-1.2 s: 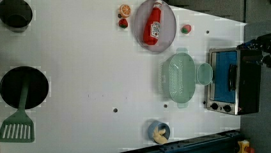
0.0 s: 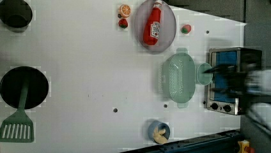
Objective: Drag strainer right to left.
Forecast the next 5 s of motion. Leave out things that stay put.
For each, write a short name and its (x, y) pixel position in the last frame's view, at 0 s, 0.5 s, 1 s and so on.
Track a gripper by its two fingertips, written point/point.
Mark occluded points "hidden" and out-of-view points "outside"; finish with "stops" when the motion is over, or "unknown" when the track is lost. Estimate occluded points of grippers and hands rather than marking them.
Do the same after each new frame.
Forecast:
green oval strainer: (180, 78) (180, 78) (176, 79) (176, 79) (174, 79) (165, 81) (157, 83) (148, 85) (141, 86) (128, 86) (115, 86)
black robot gripper: (203, 73)/(211, 90) (174, 75)/(178, 92) (162, 74)/(164, 91) (163, 74)/(164, 91) (164, 73)/(164, 91) (156, 74)/(156, 92) (147, 75)/(147, 94) (137, 78)/(138, 97) (127, 76)/(128, 96) (113, 75)/(114, 96) (98, 75)/(99, 97)

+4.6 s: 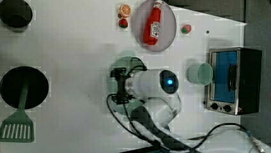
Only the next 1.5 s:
green oval strainer: (127, 86) (113, 86) (101, 87) (101, 87)
black robot gripper: (111, 75)/(112, 96) (96, 75)/(97, 97) (83, 75)/(85, 99) (104, 84)/(110, 105)

